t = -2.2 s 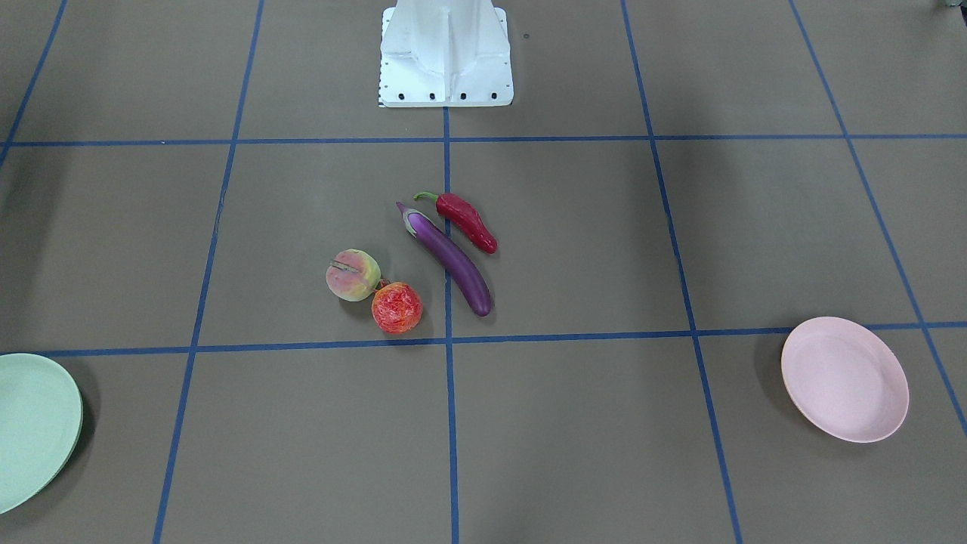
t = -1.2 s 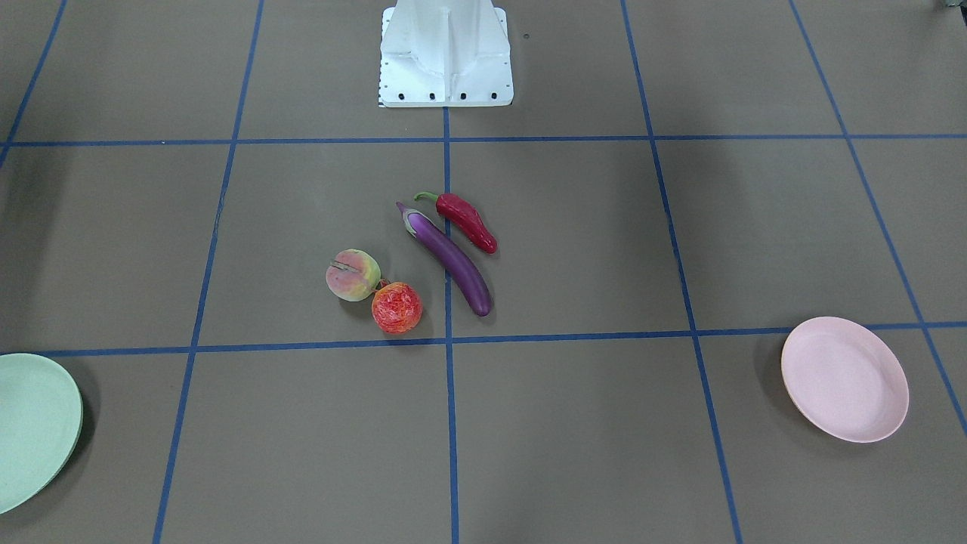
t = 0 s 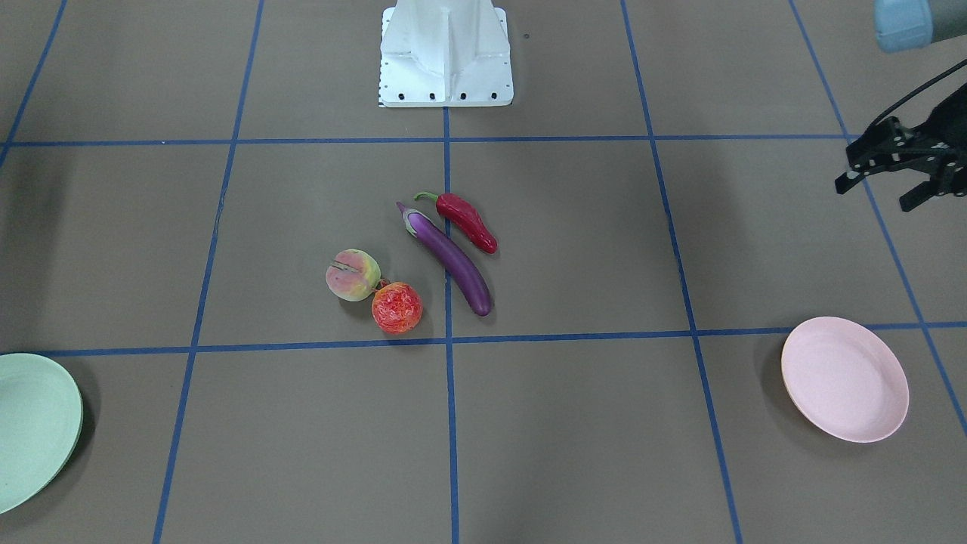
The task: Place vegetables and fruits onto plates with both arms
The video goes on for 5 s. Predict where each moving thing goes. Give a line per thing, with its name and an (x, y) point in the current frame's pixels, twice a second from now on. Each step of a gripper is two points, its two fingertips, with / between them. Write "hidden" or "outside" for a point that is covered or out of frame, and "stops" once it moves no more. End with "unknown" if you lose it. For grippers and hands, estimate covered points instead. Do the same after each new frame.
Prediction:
red chili pepper: (464, 221) (464, 221) (464, 221) (464, 221) (464, 221) (464, 219) (465, 216) (489, 228) (513, 241) (589, 268) (668, 296)
robot's left gripper: (898, 208)/(838, 191) (732, 198)/(678, 196) (582, 179)/(530, 190) (504, 190)/(457, 206) (492, 206)/(447, 222) (485, 215)/(454, 226) (473, 217)/(455, 223) (479, 227)/(465, 233) (522, 241)/(506, 248) (580, 269)/(563, 275) (674, 298)/(657, 305)
robot's right gripper: outside outside outside outside outside outside outside (40, 288)/outside (206, 296)/(140, 297) (306, 280)/(242, 287) (370, 267)/(309, 277)

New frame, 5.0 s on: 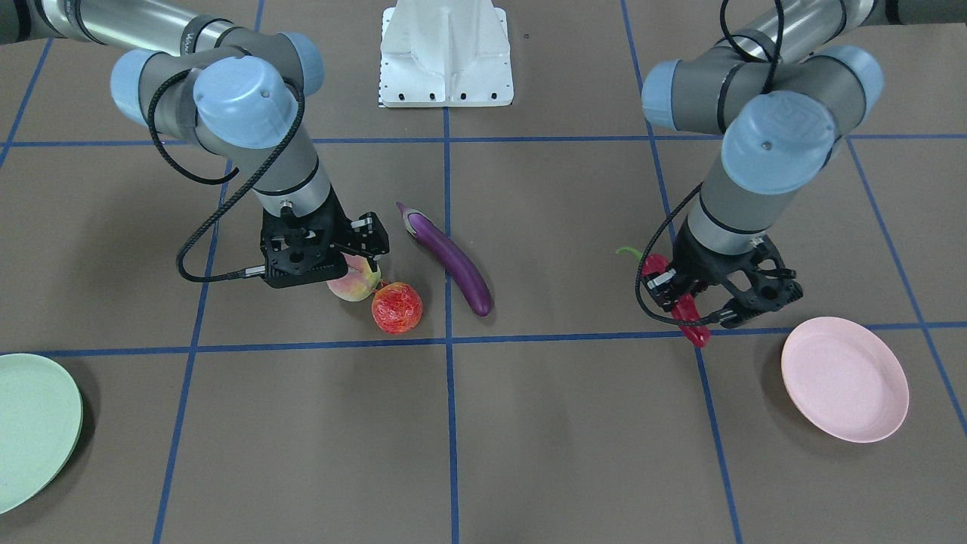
red chili pepper: (672, 298) (723, 310) (745, 316) (752, 320) (758, 322) (761, 324) (764, 325) (809, 347) (854, 369) (886, 387) (881, 391)
green-pink peach: (354, 275) (354, 275) (354, 275) (354, 275) (354, 275) (356, 275) (358, 275) (299, 295) (238, 316) (170, 344) (84, 392)
robot's left gripper: (679, 300)/(662, 306) (738, 313)/(719, 320) (760, 324)/(741, 330) (763, 325)/(744, 332) (763, 325)/(745, 332) (765, 326)/(747, 333) (770, 327)/(752, 334) (810, 338)/(790, 344) (881, 368)/(860, 372) (893, 394)/(874, 397) (899, 398)/(864, 400)
robot's right gripper: (372, 267)/(311, 277) (388, 273)/(329, 282) (385, 267)/(327, 275) (381, 275)/(324, 281) (378, 280)/(322, 286) (381, 282)/(328, 288) (383, 282)/(337, 287) (366, 275)/(315, 280) (301, 300)/(242, 305) (206, 348)/(139, 356) (118, 386)/(44, 399)

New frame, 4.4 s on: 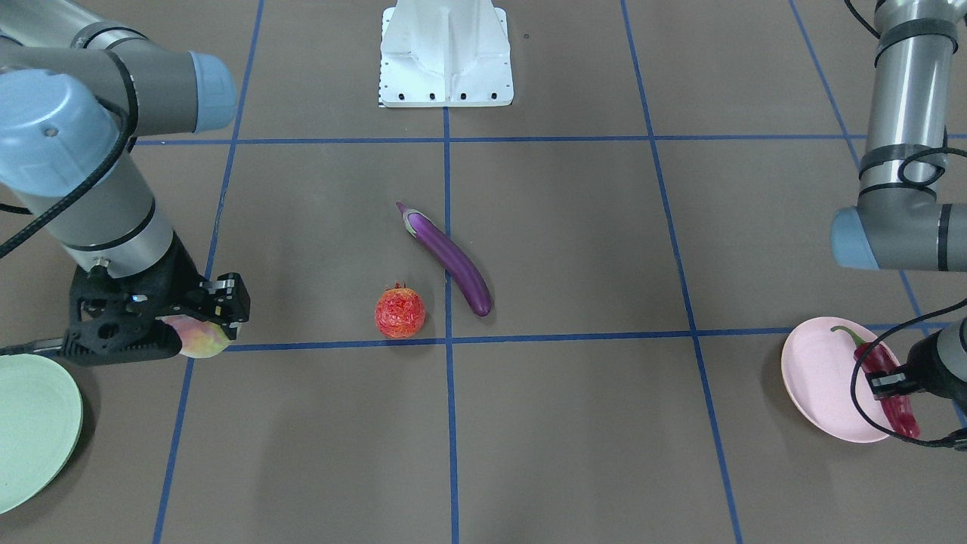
red chili pepper: (887, 385) (882, 390) (878, 394) (874, 393) (870, 391) stops
purple eggplant: (450, 260) (450, 260) (450, 260) (450, 260) (450, 260) (450, 260) (450, 260) (450, 260) (450, 259) (450, 259) (475, 265)
green-pink peach: (195, 331) (109, 378) (22, 426) (23, 430) (24, 433) (26, 437) (28, 432) stops
robot's left gripper: (893, 391)/(873, 394) (892, 398)/(872, 400) (914, 402)/(850, 406) (905, 412)/(834, 418) (829, 401)/(762, 413) (655, 344)/(595, 361) (534, 292)/(476, 311) (491, 268)/(440, 288) (484, 260)/(438, 279) (472, 258)/(438, 273) (467, 259)/(449, 267)
robot's right gripper: (233, 332)/(169, 339) (143, 376)/(71, 388) (66, 420)/outside (23, 443)/outside (36, 435)/outside (63, 420)/outside (54, 420)/outside (67, 392)/outside (96, 380)/(18, 394) (111, 374)/(35, 386) (161, 360)/(89, 369)

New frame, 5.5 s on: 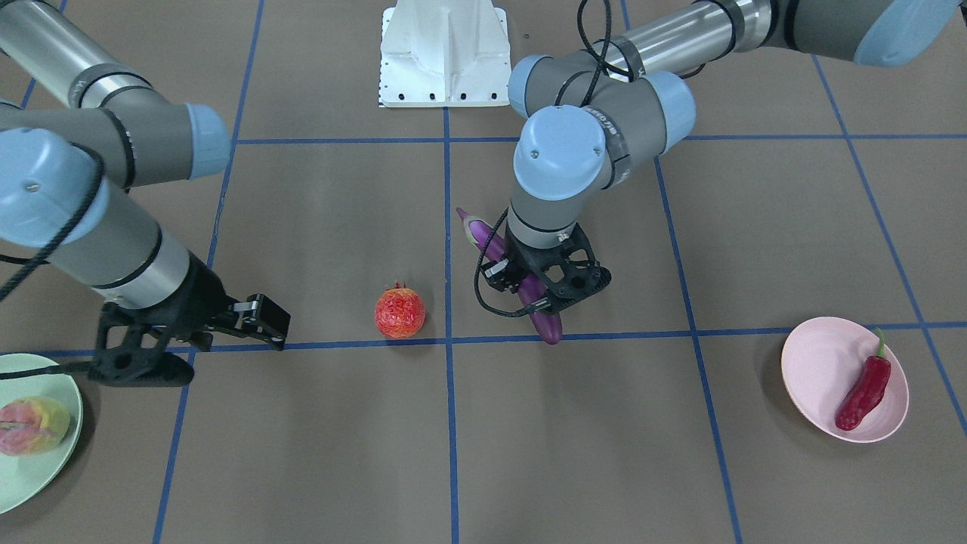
purple eggplant: (517, 277) (623, 316) (730, 355) (758, 363) (785, 371) (810, 378) (832, 384) (853, 390) (847, 384) (841, 379) (839, 376)
red pomegranate: (399, 313) (399, 313) (399, 313) (399, 313) (399, 313) (398, 315) (393, 323) (389, 331) (299, 369) (205, 409) (45, 458)
robot's left gripper: (531, 278)/(510, 288) (644, 323)/(621, 331) (745, 358)/(721, 365) (781, 370)/(757, 378) (810, 379)/(784, 386) (827, 383)/(802, 391) (849, 399)/(822, 404) (870, 399)/(844, 400) (848, 388)/(821, 386) (868, 392)/(805, 388) (882, 396)/(811, 395)
robot's right gripper: (280, 343)/(213, 345) (367, 341)/(304, 342) (413, 327)/(354, 330) (426, 312)/(370, 315) (426, 311)/(371, 314) (425, 310)/(373, 312) (427, 312)/(381, 315) (417, 325)/(366, 328) (378, 352)/(323, 353) (285, 391)/(221, 396) (98, 441)/(18, 460)

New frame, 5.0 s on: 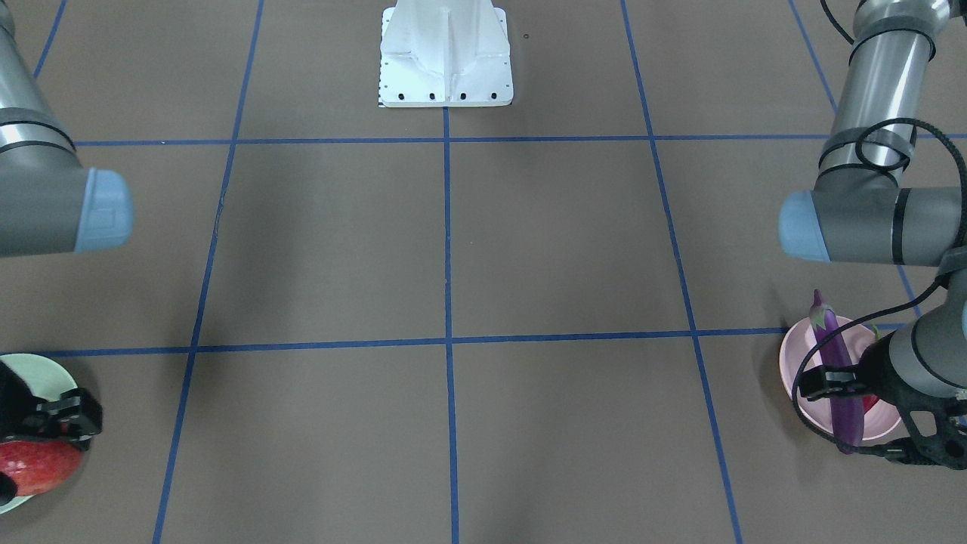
robot's left gripper: (882, 395)/(810, 394) (849, 386)/(773, 388) (818, 380)/(744, 384) (815, 381)/(741, 384) (819, 378)/(744, 380) (875, 360)/(798, 357) outside/(912, 286) outside outside outside outside
robot's right gripper: (87, 444)/(5, 463) outside outside outside outside outside outside outside outside outside outside

